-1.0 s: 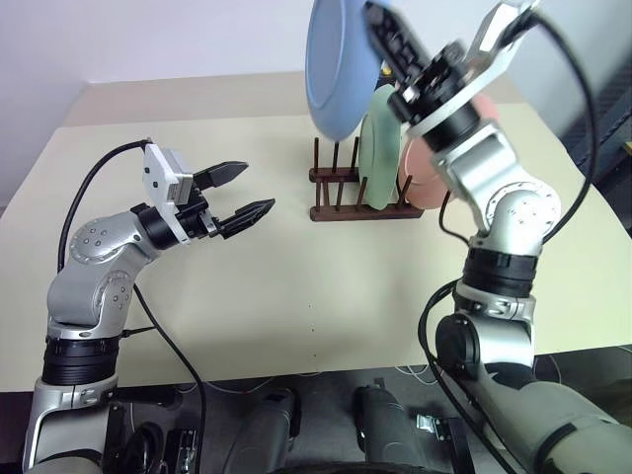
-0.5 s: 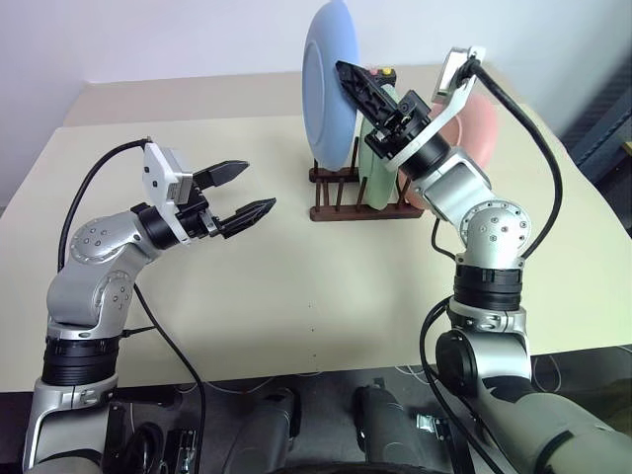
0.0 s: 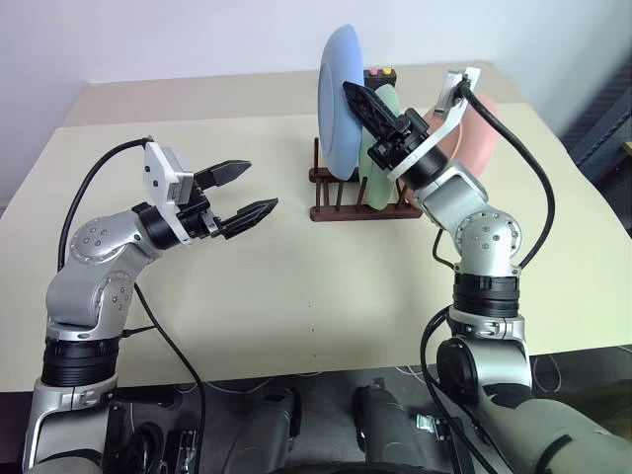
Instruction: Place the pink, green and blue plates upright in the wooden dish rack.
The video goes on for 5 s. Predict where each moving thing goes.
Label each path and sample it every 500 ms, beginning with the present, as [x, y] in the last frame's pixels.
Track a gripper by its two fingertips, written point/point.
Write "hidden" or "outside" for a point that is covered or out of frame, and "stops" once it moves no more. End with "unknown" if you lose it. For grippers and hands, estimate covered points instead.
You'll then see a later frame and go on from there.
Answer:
blue plate: [341, 103] [338, 104] [342, 106] [338, 112] [335, 119] [332, 134] [332, 150] stops
left gripper: [252, 163]/[278, 199] [252, 163]/[278, 199] [252, 163]/[278, 199] [252, 163]/[278, 199] [252, 163]/[278, 199] [252, 163]/[278, 199] [252, 163]/[279, 199] [254, 163]/[281, 199] [262, 162]/[288, 199] [270, 166]/[294, 204] [274, 168]/[296, 206]
right gripper: [343, 85]/[347, 82] [337, 95]/[341, 92] [341, 95]/[345, 92] [337, 99]/[341, 96] [333, 104]/[337, 101] [326, 116]/[334, 114] [317, 111]/[342, 114] [345, 80]/[374, 78] [457, 42]/[482, 40] [505, 125]/[515, 117] [491, 140]/[496, 132]

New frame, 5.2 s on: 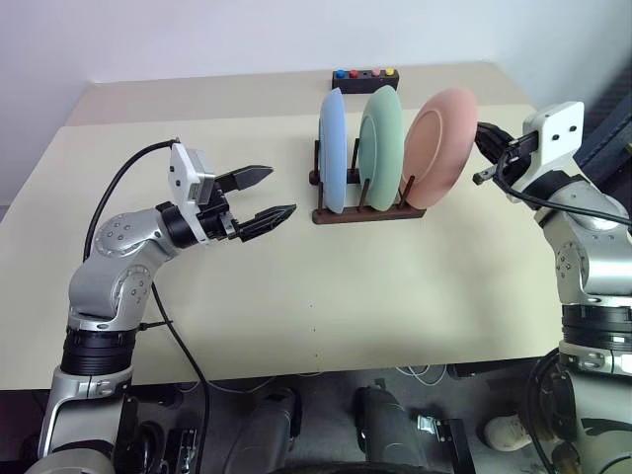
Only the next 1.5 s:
left gripper: [274, 169]/[296, 206] [273, 169]/[296, 206] [266, 167]/[288, 203] [244, 161]/[266, 195]
right gripper: [468, 128]/[474, 122] [468, 121]/[474, 116] [496, 106]/[507, 94] [439, 196]/[460, 152]

